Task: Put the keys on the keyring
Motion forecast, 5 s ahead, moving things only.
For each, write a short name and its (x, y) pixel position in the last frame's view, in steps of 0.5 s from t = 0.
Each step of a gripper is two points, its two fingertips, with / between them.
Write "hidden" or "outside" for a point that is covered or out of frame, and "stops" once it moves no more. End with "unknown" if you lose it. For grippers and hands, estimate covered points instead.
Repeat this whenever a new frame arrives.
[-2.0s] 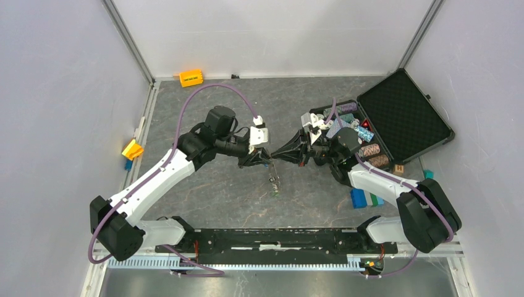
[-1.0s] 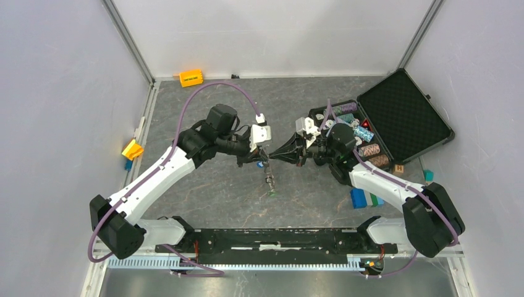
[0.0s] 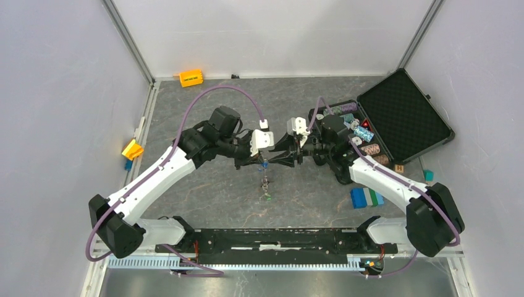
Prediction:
large metal keyring: (265, 175) (265, 177) (265, 178) (266, 177) (266, 173) (269, 170) (275, 169) (281, 169) (277, 169) stops
key with green tag: (267, 197) (266, 196) (266, 196) (266, 195) (268, 191) (271, 188) (279, 189) (288, 190) (283, 187) (279, 190) (280, 192)
key with black tag: (264, 185) (262, 185) (261, 186) (261, 185) (266, 180) (272, 177) (278, 178) (284, 179) (285, 175) (283, 178) (280, 178)
key with blue tag: (264, 167) (262, 171) (262, 172) (263, 170) (267, 163) (271, 158) (275, 158) (279, 158) (277, 161) stops
robot's left gripper: (263, 162)/(263, 162) (263, 164)/(263, 164) (264, 165)/(264, 165) (264, 165)/(264, 165) (260, 152)/(262, 167) (264, 159)/(265, 166) (268, 162)/(268, 162) (272, 161)/(272, 161) (275, 162)/(275, 163) (269, 150)/(270, 159) (269, 150)/(270, 159)
robot's right gripper: (268, 160)/(268, 151) (266, 165)/(265, 159) (265, 166)/(264, 162) (264, 163)/(264, 163) (265, 160)/(265, 160) (267, 149)/(267, 149) (269, 148)/(269, 148) stops

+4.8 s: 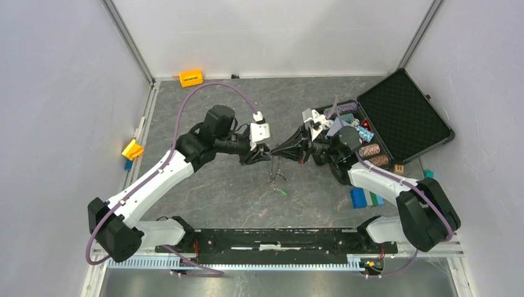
key with green tag: (282, 192) (275, 192) (274, 193) (267, 191) (268, 192) (269, 188) (269, 191) (268, 192) (264, 188) (274, 196) (286, 186)
key with black tag: (282, 177) (276, 179) (276, 181) (266, 182) (267, 182) (259, 180) (265, 180) (269, 180) (269, 176) (268, 183) (278, 174)
key with blue tag: (275, 162) (273, 164) (273, 163) (269, 162) (265, 165) (258, 163) (265, 165) (272, 165) (270, 162) (260, 167) hidden
robot's left gripper: (270, 151)/(271, 158) (270, 153)/(270, 159) (272, 156)/(272, 156) (269, 157)/(269, 157) (268, 158)/(268, 158) (268, 159)/(268, 159) (268, 160)/(268, 160) (265, 151)/(266, 162) (263, 154)/(264, 166) (270, 161)/(270, 162) (274, 163)/(274, 163)

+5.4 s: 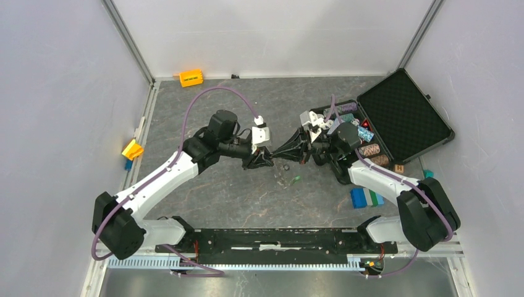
large metal keyring: (279, 170) (268, 172) (265, 174) (276, 168) (270, 174) (273, 173) (270, 176) (266, 175) (263, 178) (257, 184) (254, 186)
key with green tag: (296, 179) (266, 192) (259, 194) (283, 184) (266, 200) (275, 192) (273, 197) (267, 196) (264, 197) (261, 204) (256, 207)
key with black tag: (286, 167) (263, 181) (262, 189) (280, 174) (270, 186) (278, 178) (274, 185) (266, 185) (265, 188) (260, 193) (261, 194)
key with blue tag: hidden (278, 167) (274, 170) (270, 163) (273, 165) (274, 166) (271, 166) (263, 161) (260, 162) (257, 170) (263, 177)
robot's left gripper: (273, 159)/(274, 164) (268, 153)/(269, 160) (270, 157)/(270, 158) (265, 152)/(265, 165) (270, 158)/(269, 176) (273, 163)/(273, 164) (266, 161)/(266, 161) (261, 164)/(261, 164) (257, 166)/(257, 166) (252, 177)/(252, 177) (254, 178)/(254, 178)
robot's right gripper: (271, 154)/(271, 154) (271, 156)/(271, 156) (271, 156)/(271, 156) (271, 156)/(271, 156) (271, 156)/(271, 156) (271, 156)/(271, 156) (270, 154)/(270, 154) (269, 155)/(269, 155) (265, 159)/(265, 159) (260, 161)/(260, 161) (262, 163)/(262, 161)

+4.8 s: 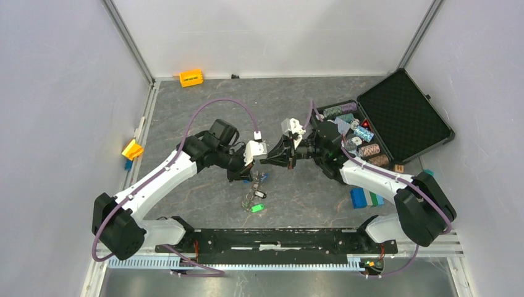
large metal keyring: (252, 190) (256, 181) stops
key with blue tag: (263, 177) hidden hidden hidden hidden hidden hidden (271, 171) (274, 171) stops
key with blue tag: (246, 180) (249, 177) (251, 173) (252, 172) (252, 171) (252, 171) (251, 171) (251, 172) (252, 173) (253, 173) hidden
robot's left gripper: (253, 179)/(253, 179) (256, 174)/(256, 174) (258, 168)/(258, 168) stops
robot's right gripper: (260, 160)/(260, 160) (264, 166)/(264, 162) (263, 173)/(263, 168) (261, 171)/(261, 165) (260, 170)/(260, 167) (260, 168)/(260, 167) (261, 166)/(261, 166) (264, 166)/(264, 166) stops

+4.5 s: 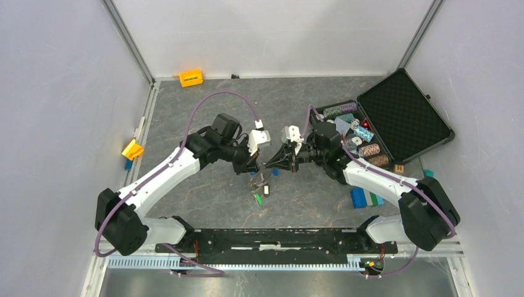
large metal keyring: (259, 179) (260, 179) (261, 180) (260, 183) (263, 189) (264, 188) (263, 184) (262, 182) (260, 178) (270, 139) (271, 140)
key with green tag: (258, 199) (259, 199) (259, 199) (260, 201) (263, 206) (268, 209) (263, 206) (260, 204) (258, 206) (265, 162) (280, 155)
key with black tag: (266, 190) (266, 190) (267, 191) (266, 193) (269, 200) (270, 198) (270, 197) (270, 196) (268, 195) (268, 149) (282, 138)
key with blue tag: (275, 172) (275, 173) (276, 173) (273, 175) (272, 179) (270, 176) (275, 176) (276, 175) (268, 173) (268, 131) (273, 132)
robot's left gripper: (259, 170)/(259, 170) (259, 167)/(260, 171) (255, 159)/(257, 170) (259, 156)/(260, 169) (262, 168)/(260, 182) (266, 169)/(265, 178) (264, 173)/(264, 173) (261, 172)/(261, 172) (259, 165)/(259, 165) (269, 121)/(269, 121) (265, 133)/(265, 133)
robot's right gripper: (265, 165)/(265, 165) (266, 167)/(266, 167) (266, 167)/(266, 167) (266, 170)/(266, 170) (267, 174)/(267, 174) (267, 172)/(267, 172) (267, 171)/(267, 171) (267, 168)/(267, 168) (268, 171)/(266, 160) (279, 157)/(280, 143) (286, 157)/(288, 142)

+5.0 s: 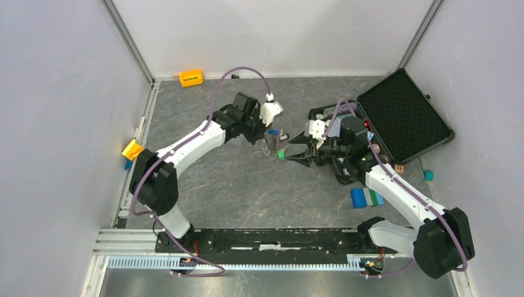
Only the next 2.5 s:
large metal keyring: (271, 140) (266, 150) (261, 158) stops
key with blue tag: (273, 132) (266, 135) (260, 138) stops
robot's left gripper: (263, 137)/(263, 137) (242, 163)/(242, 163) (234, 173)/(236, 175) (223, 164)/(235, 180) (195, 129)/(217, 140) (180, 131)/(205, 141)
robot's right gripper: (286, 157)/(288, 142) (286, 160)/(288, 146) (286, 162)/(287, 148) (288, 163)/(290, 147) (304, 148)/(315, 128) (318, 145)/(336, 126)

